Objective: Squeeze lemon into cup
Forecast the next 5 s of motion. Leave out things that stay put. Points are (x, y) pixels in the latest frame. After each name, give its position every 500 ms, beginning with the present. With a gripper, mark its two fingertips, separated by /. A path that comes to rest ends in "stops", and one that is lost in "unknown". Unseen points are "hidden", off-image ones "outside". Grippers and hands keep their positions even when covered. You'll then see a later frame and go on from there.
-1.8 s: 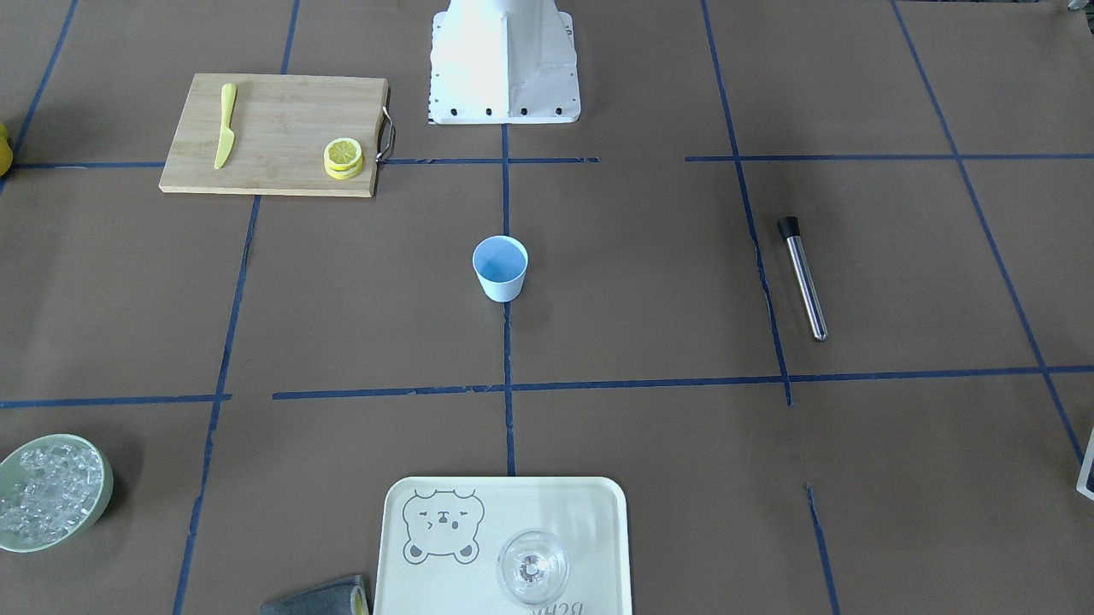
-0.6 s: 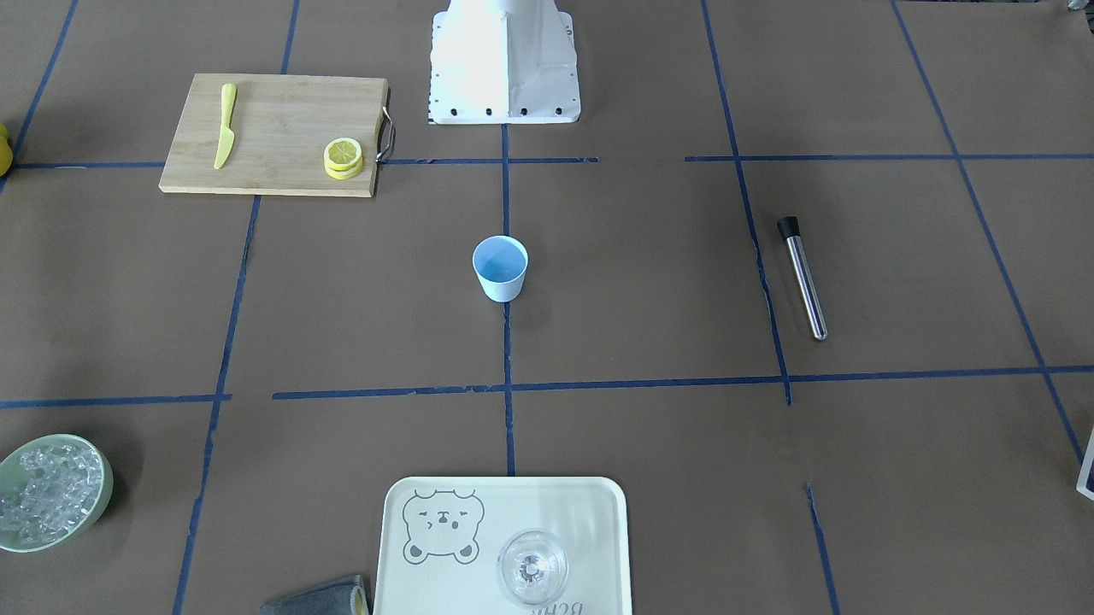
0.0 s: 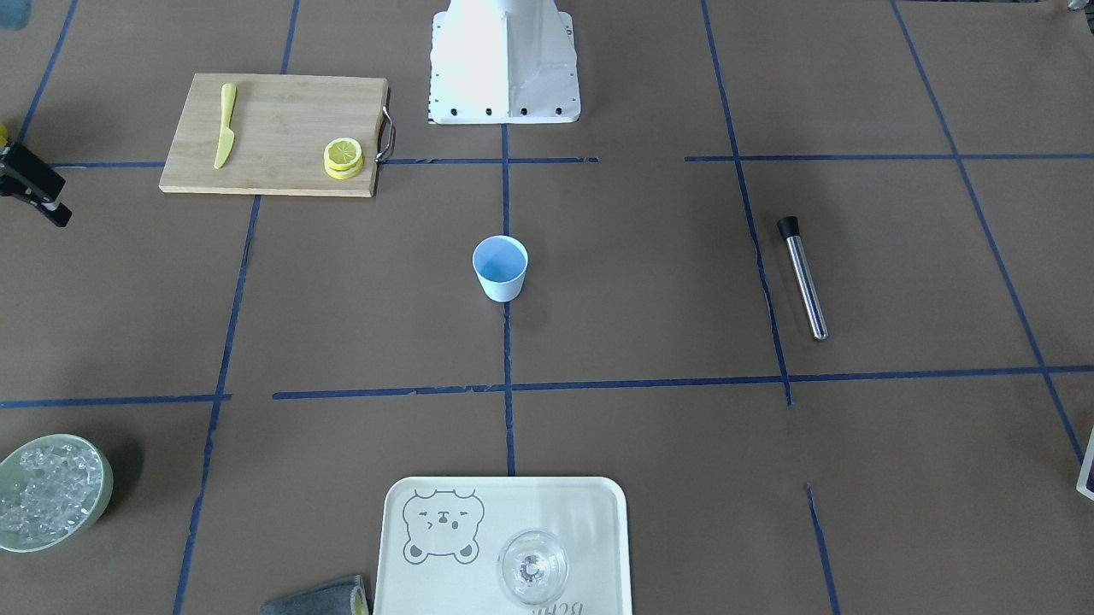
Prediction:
robot's right gripper: (77, 226)/(3, 227) (199, 176)/(134, 175) (293, 143)/(233, 141) (336, 134)/(279, 133) (353, 144)/(299, 144) (366, 147)/(313, 148) (369, 153)/(317, 153) (374, 155)/(321, 155) (375, 164)/(323, 164) (377, 169)/(325, 168) (373, 171)/(329, 171)

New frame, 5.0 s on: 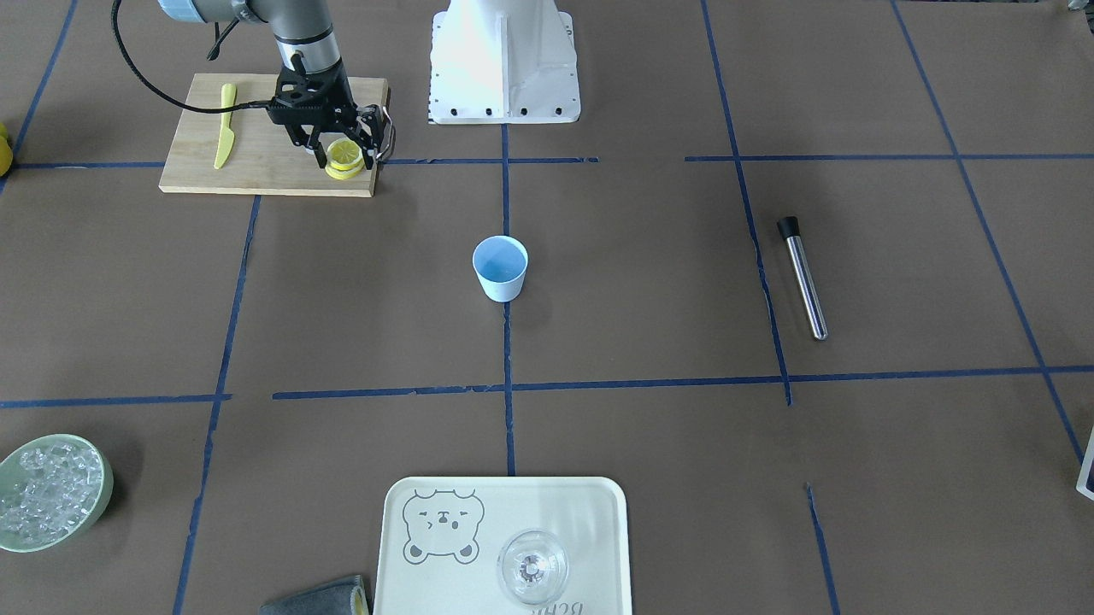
lemon slice: (344, 152) (344, 152) (343, 152) (340, 152) (337, 152) (343, 154) (368, 161) (394, 168) (428, 195) (464, 227) (498, 257)
lemon slice: (344, 157) (344, 157) (352, 155) (375, 150) (398, 145) (414, 142) stops
lemon slice: (344, 162) (344, 162) (347, 161) (356, 157) (365, 153) (371, 150) hidden hidden hidden hidden (371, 150)
robot's right gripper: (374, 171)/(328, 170) (369, 173)/(332, 173) (368, 173)/(333, 173) (366, 174)/(334, 173) (356, 171)/(332, 171) (346, 169)/(331, 168) (348, 167)/(331, 165) (406, 182)/(387, 180) (478, 251)/(458, 249) (510, 275)/(489, 273) (514, 268)/(491, 266)

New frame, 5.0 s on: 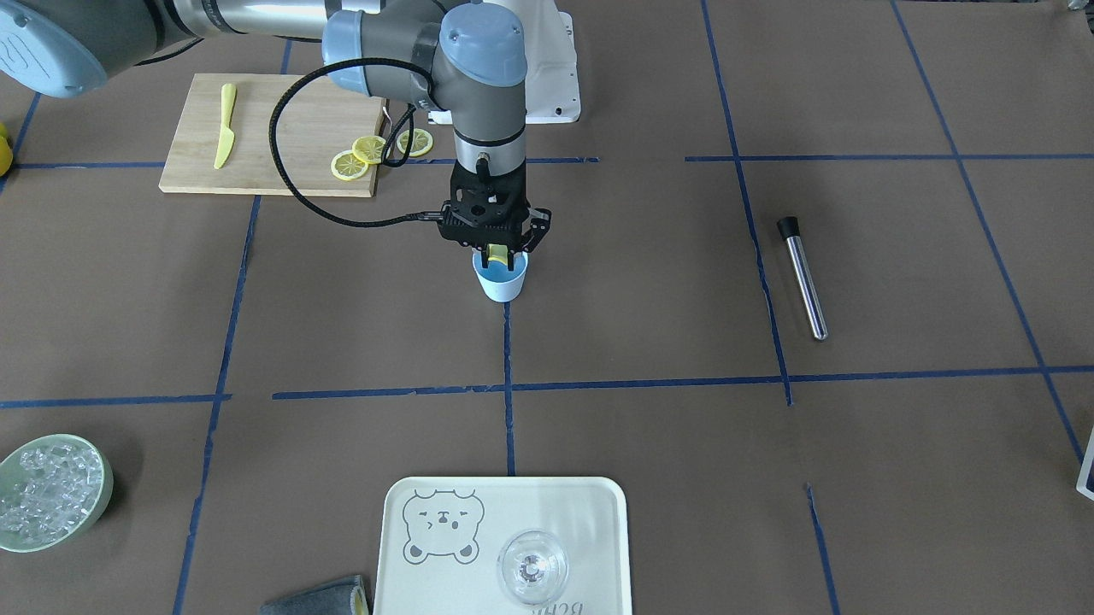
robot's left gripper: outside outside outside (1085, 255)/(1016, 250) (997, 247)/(933, 249) (876, 248)/(818, 253) (842, 279)/(788, 286) (839, 290)/(786, 296) (825, 294)/(790, 297) (815, 294)/(799, 295) (822, 320)/(802, 320)
robot's right gripper: (514, 268)/(492, 266) (525, 266)/(480, 263) (525, 269)/(462, 264) (431, 292)/(362, 290) (277, 321)/(198, 327) (133, 318)/(50, 331) (104, 314)/(23, 331) stops

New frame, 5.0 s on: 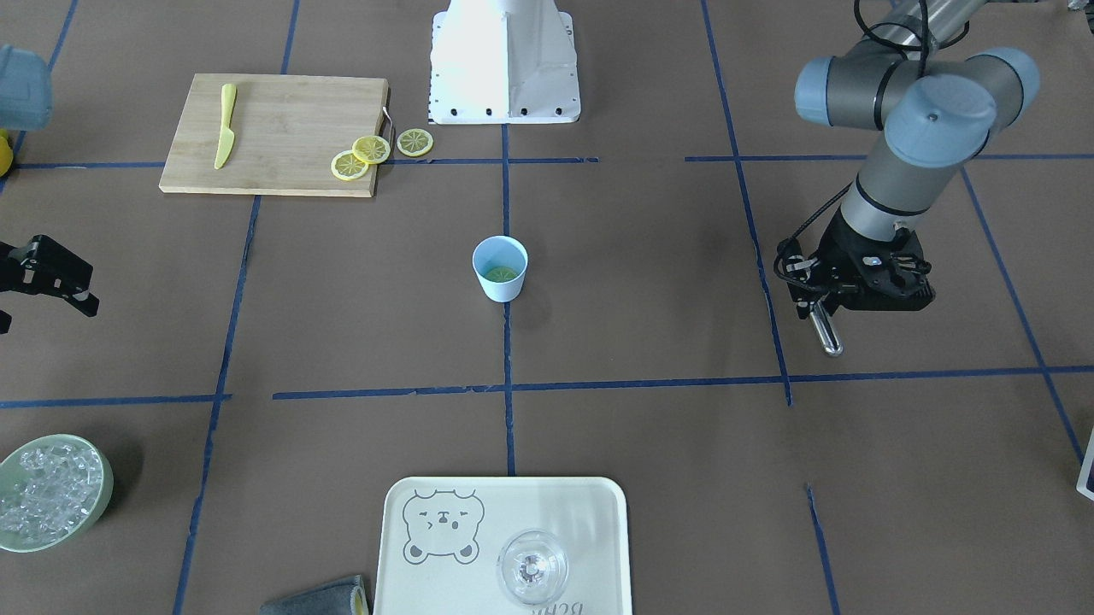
steel muddler with black tip: (810, 297) (742, 281) (676, 259) (616, 226) (575, 220) (544, 228) (513, 235) (508, 243) (505, 245) (502, 230) (500, 215)
robot's left gripper: (823, 319)/(802, 318) (772, 310)/(747, 305) (686, 278)/(660, 268) (621, 240)/(597, 229) (582, 236)/(559, 229) (536, 237)/(513, 231) (523, 249)/(501, 243) (520, 261)/(498, 255) (516, 263)/(495, 258) (514, 264)/(493, 259) (505, 235)/(483, 228)
robot's right gripper: (104, 314)/(25, 331) (107, 312)/(28, 329) (108, 310)/(30, 326) (101, 307)/(23, 323) (91, 304)/(12, 320) (89, 304)/(11, 319) (85, 305)/(6, 319) (80, 306)/(1, 320) stops

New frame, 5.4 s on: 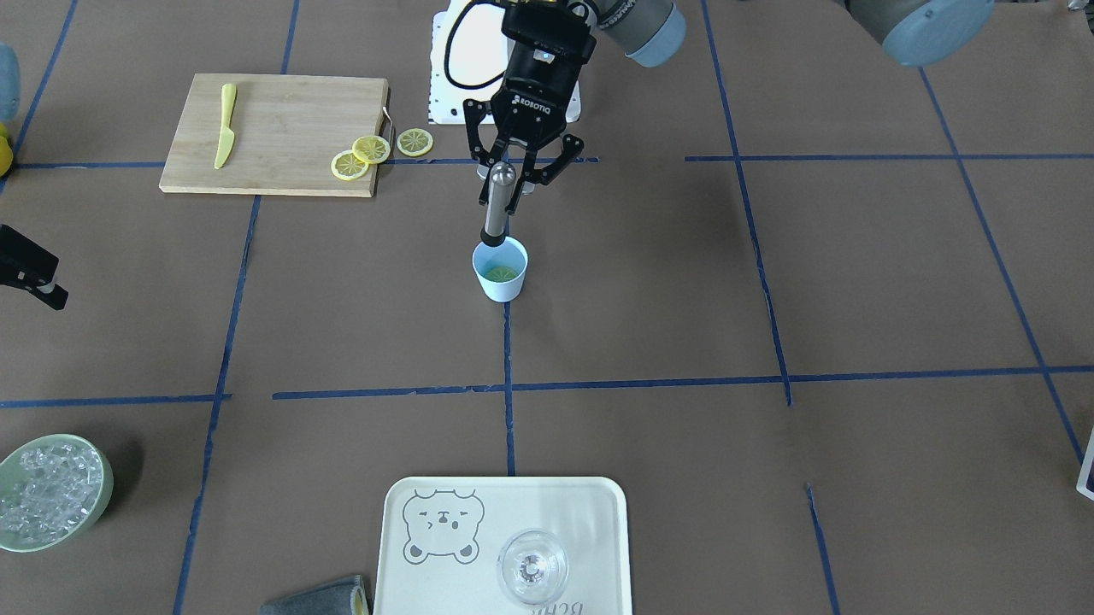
steel muddler with black tip: (497, 203) (589, 230) (680, 257) (734, 253) (778, 242) (820, 250) (862, 257) (870, 262) (876, 266) stops
robot's left gripper: (515, 216)/(491, 207) (592, 263)/(568, 254) (698, 281)/(675, 276) (755, 262)/(733, 261) (815, 262)/(793, 260) (856, 278)/(836, 278) (877, 278)/(858, 279) (894, 283)/(876, 284) (903, 279)/(878, 281) (933, 285)/(872, 288) (1075, 313)/(998, 311)

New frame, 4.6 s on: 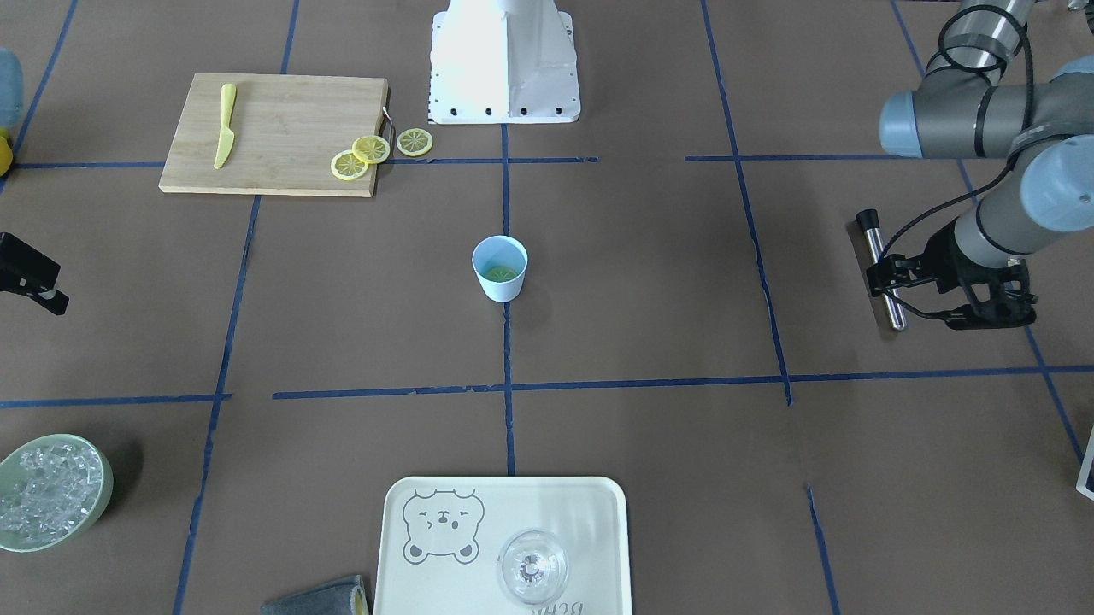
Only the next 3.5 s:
robot's left gripper: (941, 289)/(879, 292) outside/(1021, 309) outside outside outside outside outside outside
robot's right gripper: (73, 313)/outside (61, 316)/outside (20, 318)/outside outside outside outside outside outside

